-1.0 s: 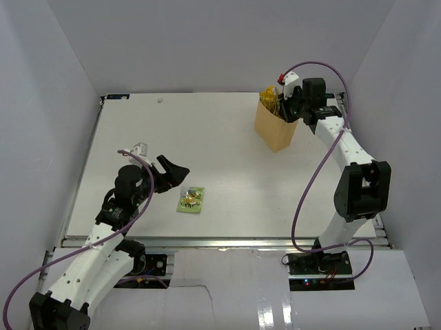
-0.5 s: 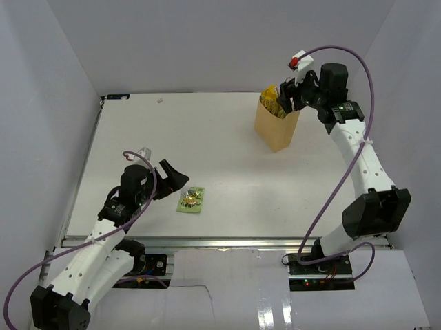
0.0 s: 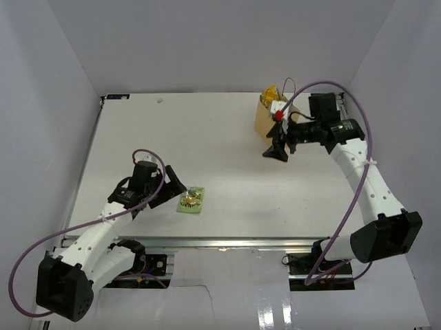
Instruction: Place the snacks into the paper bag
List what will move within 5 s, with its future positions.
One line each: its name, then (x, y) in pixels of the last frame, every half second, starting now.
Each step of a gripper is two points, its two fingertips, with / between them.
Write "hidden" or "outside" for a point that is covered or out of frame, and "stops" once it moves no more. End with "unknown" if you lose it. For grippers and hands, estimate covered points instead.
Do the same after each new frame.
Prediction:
green snack packet: (191, 199) (191, 199) (191, 199) (191, 199) (192, 199) (197, 197) (208, 197) (217, 200) (222, 204) (224, 203) (232, 179)
robot's left gripper: (167, 198)/(185, 189) (168, 200)/(188, 193) (168, 201)/(188, 194) (168, 202)/(188, 197) (173, 206)/(192, 202) (185, 200)/(197, 198) (198, 198)/(198, 198) (209, 205)/(209, 205) (214, 210)/(215, 210) (216, 210)/(216, 210) (208, 191)/(221, 190)
robot's right gripper: (262, 154)/(266, 136) (265, 195)/(267, 180) (264, 197)/(266, 182) (263, 197)/(264, 183) (260, 197)/(261, 184) (259, 196)/(260, 183) (257, 197)/(258, 185) (240, 201)/(246, 195) (227, 195)/(234, 194) (226, 198)/(226, 198) (231, 179)/(231, 178)

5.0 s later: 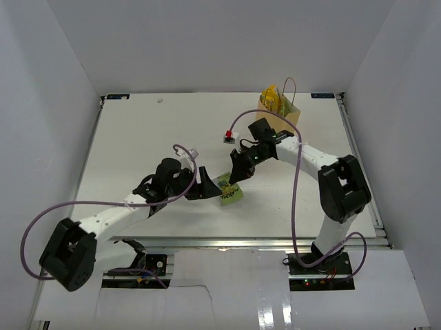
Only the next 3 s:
green snack packet: (228, 188) (266, 88) (285, 79) (285, 89) (282, 103) (279, 107) (278, 109)
robot's left gripper: (209, 193)/(221, 192) (192, 180)/(206, 181) (186, 180)/(202, 180) (185, 181)/(202, 181) (186, 182)/(202, 181) (187, 182)/(204, 181) (186, 171)/(203, 171)
robot's right gripper: (230, 182)/(230, 181) (266, 91)/(266, 91) (296, 68)/(296, 68) (289, 85)/(290, 85) (285, 97)/(285, 97) (282, 112)/(284, 111) (283, 104)/(303, 92)

